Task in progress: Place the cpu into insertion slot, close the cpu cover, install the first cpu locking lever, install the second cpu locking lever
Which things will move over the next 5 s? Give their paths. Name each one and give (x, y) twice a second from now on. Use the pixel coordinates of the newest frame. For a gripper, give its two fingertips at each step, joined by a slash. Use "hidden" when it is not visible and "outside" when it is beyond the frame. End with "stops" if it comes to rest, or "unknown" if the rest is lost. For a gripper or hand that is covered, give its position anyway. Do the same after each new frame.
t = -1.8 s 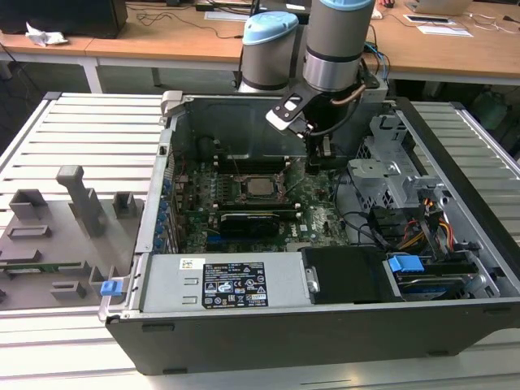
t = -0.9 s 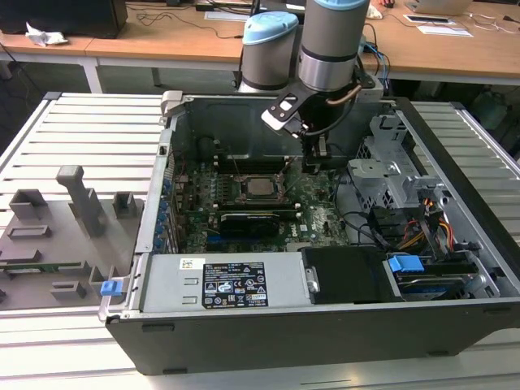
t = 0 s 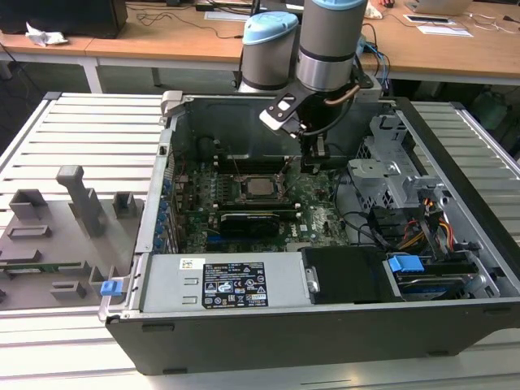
metal CPU socket cover: (288, 176) (287, 176) (286, 176) (285, 175) (285, 175) (284, 175) (282, 174) (280, 174) (278, 174) (276, 174) (262, 185)
thin metal CPU locking lever: (290, 185) (289, 185) (288, 185) (288, 184) (287, 184) (286, 184) (285, 183) (284, 183) (282, 182) stops
gripper: (307, 172)/(307, 172) (306, 172)/(306, 172) (305, 172)/(305, 172) (304, 172)/(304, 172) (303, 172)/(303, 172) (302, 172)/(302, 172) (298, 172)/(298, 172) (296, 172)/(296, 172) (293, 172)/(293, 172) (290, 173)/(290, 172) (286, 173)/(286, 173)

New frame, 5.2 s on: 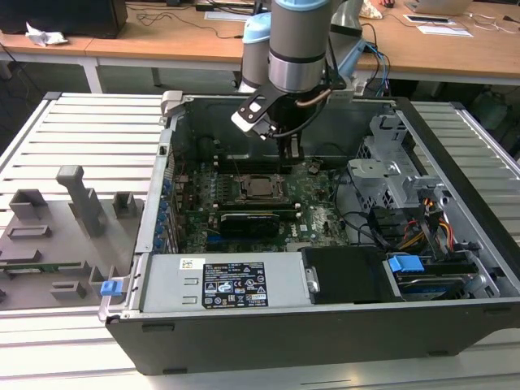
thin metal CPU locking lever: (278, 182) (273, 183) (271, 184) (269, 186) (267, 187) (266, 188) (264, 190) stops
gripper: (284, 174)/(284, 174) (272, 177)/(271, 177) (268, 178)/(268, 178) (266, 180)/(266, 180) (264, 182)/(264, 181) (261, 183)/(261, 182) (259, 185)/(259, 184) stops

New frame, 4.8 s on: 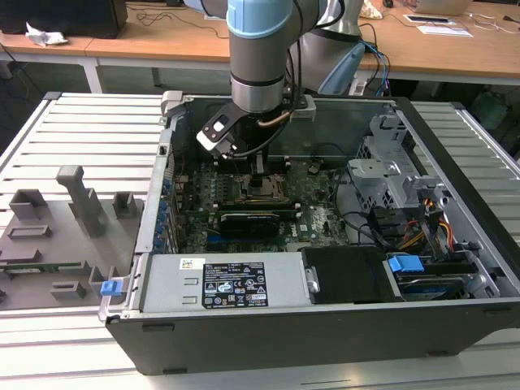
gripper: (257, 187)/(257, 186) (255, 187)/(255, 187) (253, 188)/(253, 188) (252, 189)/(252, 189) (253, 189)/(253, 189) (255, 189)/(255, 188) (256, 186)/(256, 186) (261, 186)/(261, 186) (262, 186)/(262, 186) (263, 184)/(263, 183) (263, 178)/(263, 177)

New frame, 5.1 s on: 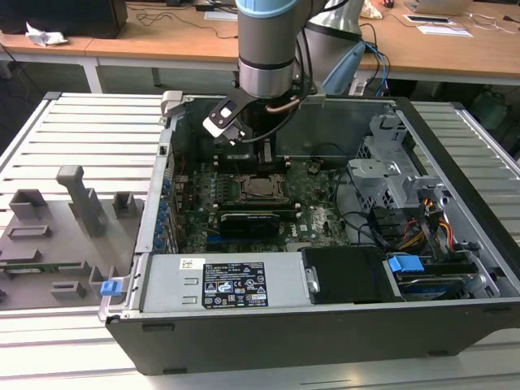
gripper: (263, 177)/(263, 177) (264, 176)/(263, 176) (264, 175)/(264, 175) (264, 174)/(264, 174) (264, 170)/(264, 169) (265, 164)/(265, 164) stops

